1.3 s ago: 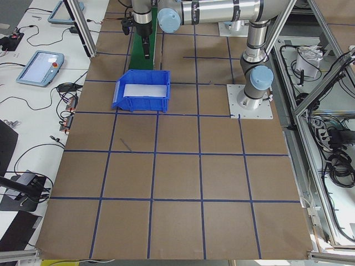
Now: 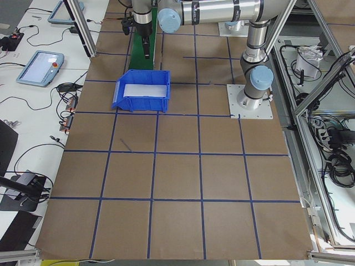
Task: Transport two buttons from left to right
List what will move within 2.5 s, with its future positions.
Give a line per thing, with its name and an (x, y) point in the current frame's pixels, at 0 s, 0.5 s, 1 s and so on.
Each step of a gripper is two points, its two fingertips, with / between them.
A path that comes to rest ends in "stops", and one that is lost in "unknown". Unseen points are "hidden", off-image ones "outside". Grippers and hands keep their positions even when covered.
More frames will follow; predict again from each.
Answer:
robot's left gripper: (147, 59)/(146, 48) (147, 59)/(146, 48) (147, 60)/(146, 48) (148, 58)/(147, 47) (152, 59)/(150, 48) (154, 57)/(152, 46)

